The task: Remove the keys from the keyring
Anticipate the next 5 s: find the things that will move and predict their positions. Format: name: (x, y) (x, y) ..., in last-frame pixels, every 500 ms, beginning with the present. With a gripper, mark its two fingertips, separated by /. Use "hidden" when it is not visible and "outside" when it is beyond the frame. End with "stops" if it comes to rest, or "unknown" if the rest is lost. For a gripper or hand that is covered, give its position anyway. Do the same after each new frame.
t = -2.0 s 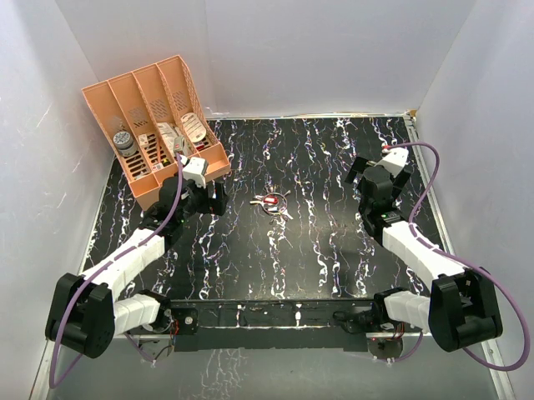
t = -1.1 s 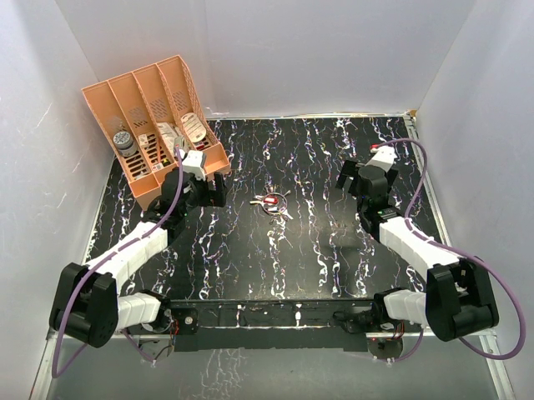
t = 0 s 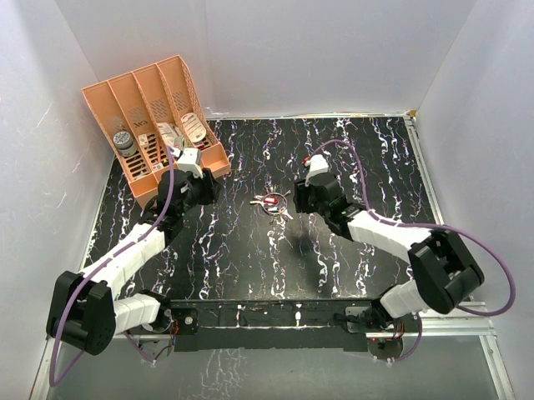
keyring with keys and red tag: (272, 204) (272, 204) (272, 204) (278, 189) (291, 160) (289, 164) (281, 167) (276, 169) stops
robot's left gripper: (212, 184)/(221, 184) (217, 189)/(218, 189) (214, 186)/(215, 186) (212, 187)/(213, 187) (213, 186)/(215, 186) (229, 183)/(231, 184) (252, 179)/(255, 182) (264, 179)/(267, 183) (268, 171)/(272, 177) (264, 167)/(267, 171) (244, 164)/(257, 179)
robot's right gripper: (294, 198)/(305, 195) (284, 215)/(294, 212) (280, 215)/(289, 212) (292, 204)/(293, 204) (291, 147)/(293, 147) (294, 159)/(296, 158) (289, 159)/(291, 159) (282, 161)/(284, 160) stops

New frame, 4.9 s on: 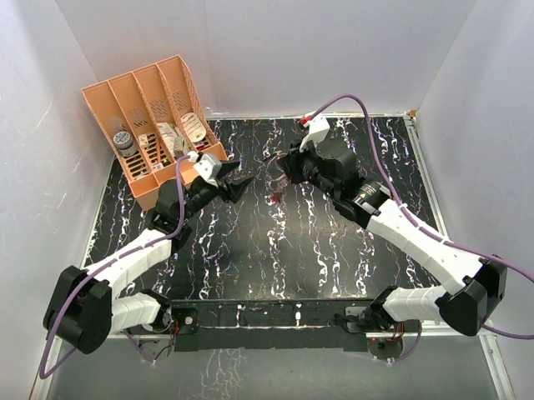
keyring with keys and red tag: (276, 171) (271, 168) (270, 168) (270, 168) (263, 162) (245, 145) (239, 158) (243, 156) (245, 155) stops
robot's left gripper: (241, 163)/(254, 176) (256, 165)/(266, 183) (262, 167)/(267, 175) (267, 165)/(269, 168) (267, 166)/(268, 168) (242, 139)/(244, 140) (242, 155)/(244, 156) (242, 149)/(244, 152) stops
robot's right gripper: (279, 160)/(281, 159) (279, 159)/(280, 159) (277, 161)/(278, 160) (276, 162)/(278, 161) (275, 162)/(277, 161) (285, 164)/(305, 159) (276, 181)/(292, 174) (259, 180)/(274, 170) (253, 174)/(264, 166) (248, 172)/(258, 164) (248, 169)/(255, 163)

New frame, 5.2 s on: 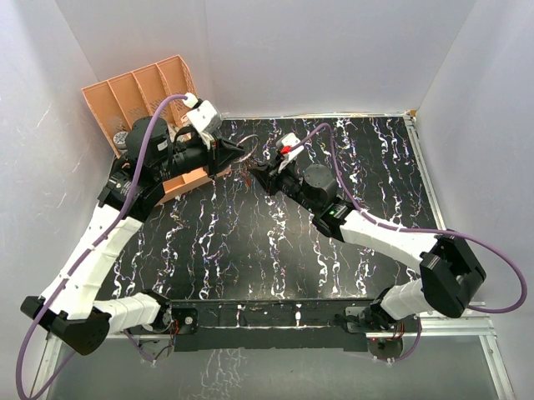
keyring with keys and red tag: (247, 154) (243, 152) hidden (274, 190) (273, 188) hidden (272, 191) (271, 192) (271, 190) stops
robot's left gripper: (243, 149)/(245, 151) (231, 142)/(236, 146) (233, 148)/(240, 153) (241, 157)/(255, 170) (250, 152)/(262, 171) (259, 154)/(273, 174) (266, 149)/(278, 171) (276, 157)/(281, 170) (277, 159)/(281, 171) (275, 157)/(278, 165) (279, 160)/(279, 169)
robot's right gripper: (250, 167)/(252, 165) (268, 165)/(270, 164) (293, 162)/(295, 161) (290, 161)/(292, 159) (289, 157)/(291, 156) (284, 156)/(286, 154) (281, 159)/(283, 157) stops

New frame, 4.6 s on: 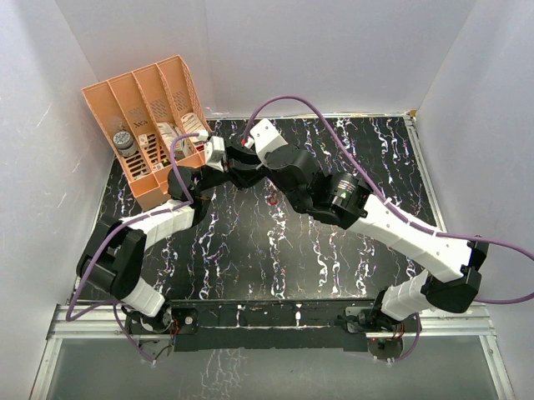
keyring with keys and red tag: (270, 185) (275, 188) (279, 190) (280, 191) (275, 187) (272, 184) (284, 193) (278, 189) (270, 180) (269, 176) (268, 183)
robot's left gripper: (275, 158)/(277, 166) (280, 163)/(280, 168) (280, 167)/(280, 171) (280, 169)/(280, 170) (280, 164)/(280, 165) (275, 157)/(276, 159) (278, 159)/(279, 167) (275, 156)/(277, 170) (268, 153)/(269, 169) (273, 153)/(272, 164) (265, 146)/(267, 159)
robot's right gripper: (280, 161)/(282, 159) (280, 160)/(282, 159) (280, 161)/(282, 159) (280, 162)/(282, 160) (281, 161)/(283, 159) (282, 156)/(283, 154) (280, 149)/(282, 147) (279, 148)/(281, 146) (275, 152)/(277, 150) stops

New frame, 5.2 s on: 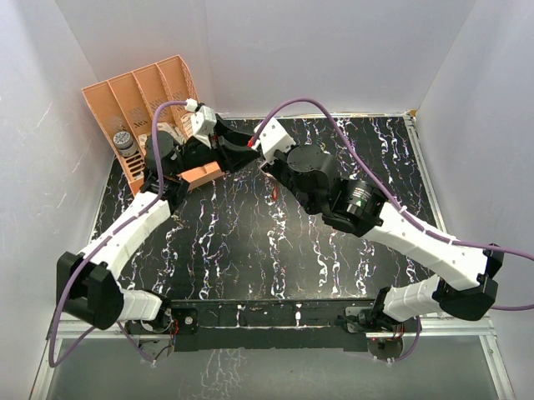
keyring with keys and red tag: (270, 177) (270, 179) (268, 178) (260, 181) (255, 191) (287, 203) (270, 204) (259, 200) (284, 204) (271, 204) (258, 201)
robot's left gripper: (261, 138)/(265, 150) (261, 149)/(266, 159) (257, 148)/(261, 156) (256, 157)/(260, 166) (255, 160)/(258, 169) (261, 178)/(262, 187) (265, 181)/(265, 190) (259, 192)/(258, 202) (260, 175)/(261, 188) (265, 168)/(265, 186) (264, 163)/(266, 179)
robot's right gripper: (276, 150)/(278, 148) (273, 144)/(275, 143) (270, 146)/(272, 144) (265, 149)/(266, 146) (266, 164)/(267, 161) (273, 164)/(274, 161) (271, 169)/(271, 166) (271, 170)/(272, 167) stops

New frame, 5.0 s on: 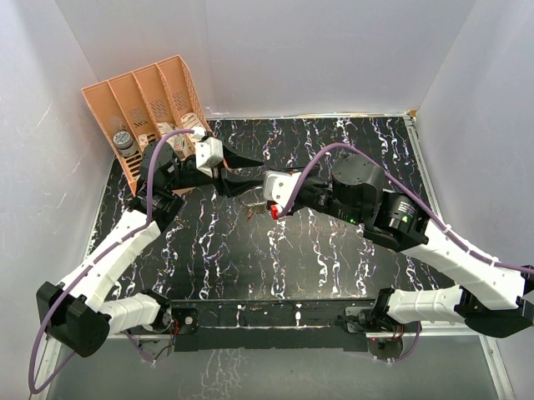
keyring with keys and red tag: (258, 201) (267, 200) (266, 202) (260, 205) (259, 206) (265, 202) (269, 201) (265, 204) stops
robot's left gripper: (264, 163)/(266, 179) (249, 153)/(255, 171) (256, 168)/(258, 190) (263, 167)/(264, 187) (265, 171)/(265, 189) (266, 173)/(266, 187) (268, 174)/(267, 187) (269, 175)/(268, 186) stops

